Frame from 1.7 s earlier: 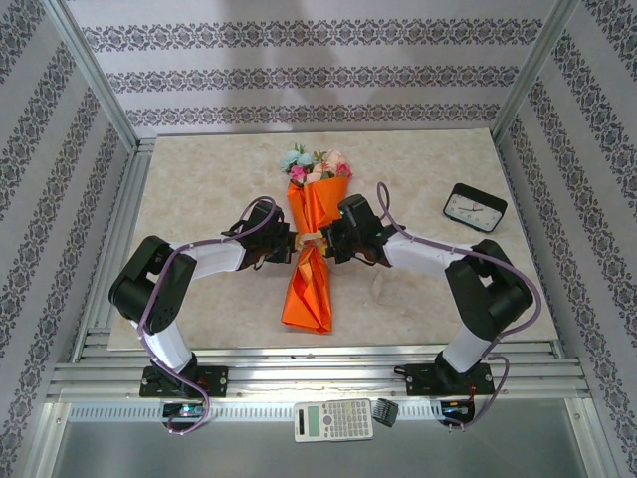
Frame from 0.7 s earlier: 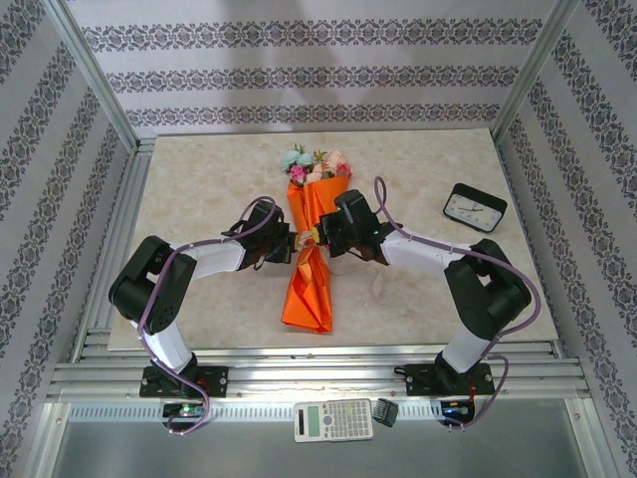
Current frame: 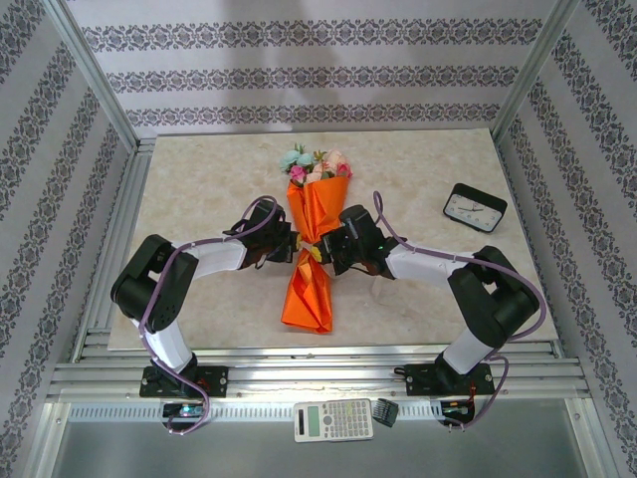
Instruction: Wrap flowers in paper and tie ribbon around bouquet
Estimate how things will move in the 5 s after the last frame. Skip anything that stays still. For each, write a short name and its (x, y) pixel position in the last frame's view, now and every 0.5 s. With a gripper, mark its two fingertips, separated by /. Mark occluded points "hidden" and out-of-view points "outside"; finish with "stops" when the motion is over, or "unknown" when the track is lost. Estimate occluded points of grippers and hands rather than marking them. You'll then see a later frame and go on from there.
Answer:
robot's left gripper: (298, 240)/(298, 240) (294, 245)/(296, 230) (300, 253)/(303, 237) (303, 252)/(304, 247) (301, 258)/(305, 245) (308, 232)/(308, 231) (306, 238)/(311, 238) (301, 246)/(310, 249) (305, 249)/(314, 253) (310, 249)/(310, 249) (310, 242)/(310, 242)

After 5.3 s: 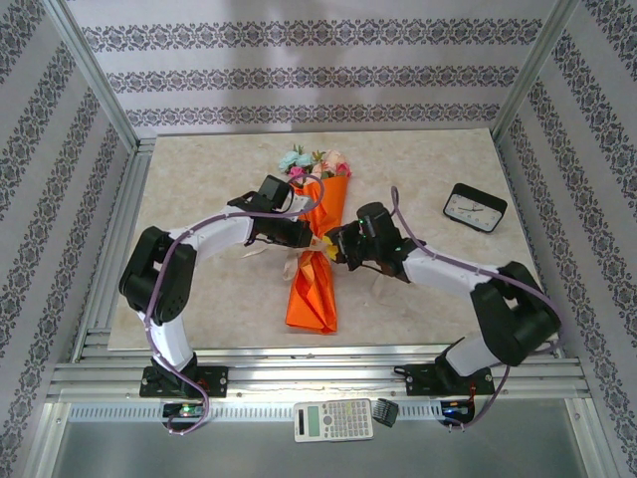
robot's left gripper: (310, 241)/(310, 241) (309, 240)/(310, 240) (310, 238)/(311, 238) (312, 239)/(312, 239) (314, 240)/(314, 240) (309, 238)/(316, 239) (291, 259)/(300, 259) (284, 275)/(295, 273) (280, 265)/(293, 264) (286, 267)/(298, 266) (295, 267)/(296, 267)
robot's right gripper: (324, 240)/(326, 248) (314, 232)/(314, 242) (315, 234)/(315, 244) (317, 229)/(317, 240) (316, 230)/(316, 236) (317, 232)/(317, 232) (319, 232)/(319, 232) stops

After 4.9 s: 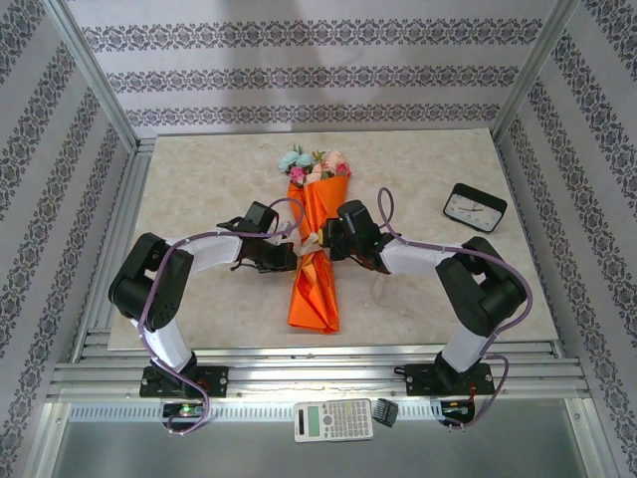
robot's left gripper: (296, 267)/(296, 267) (293, 271)/(293, 271) (290, 273)/(291, 273) (278, 277)/(278, 277) (276, 276)/(276, 276) (286, 270)/(286, 270) (287, 271)/(287, 271) (287, 271)/(287, 271) (280, 280)/(280, 280) (274, 278)/(274, 278) (270, 278)/(270, 278)
robot's right gripper: (320, 234)/(320, 234) (337, 227)/(337, 228) (359, 229)/(359, 229) (372, 233)/(372, 233) (380, 236)/(380, 236) (361, 221)/(360, 235) (344, 224)/(345, 237) (342, 227)/(342, 228) (358, 229)/(358, 229) (369, 225)/(369, 225) (377, 222)/(377, 222)

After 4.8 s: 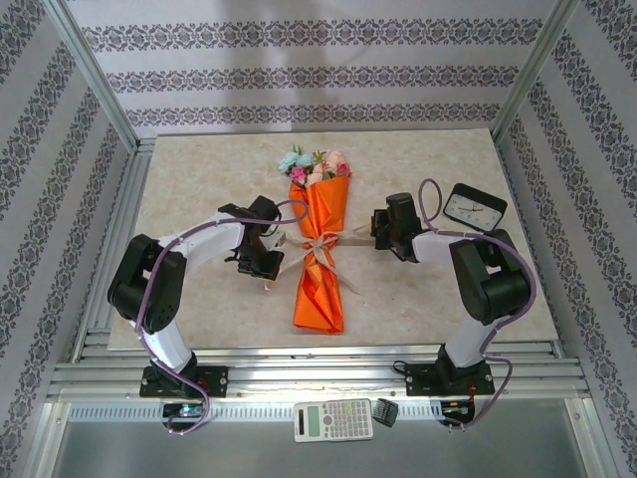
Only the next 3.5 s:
robot's left gripper: (271, 279)/(271, 279) (270, 274)/(270, 274) (267, 270)/(268, 270) (266, 264)/(266, 264) (247, 258)/(273, 254) (210, 228)/(241, 213) (157, 257)/(195, 249) (173, 241)/(207, 235)
robot's right gripper: (374, 223)/(374, 223) (381, 223)/(381, 223) (382, 221)/(382, 221) (379, 214)/(379, 214) (381, 187)/(382, 210) (406, 172)/(422, 203) (442, 257)/(478, 269) (423, 235)/(458, 240)

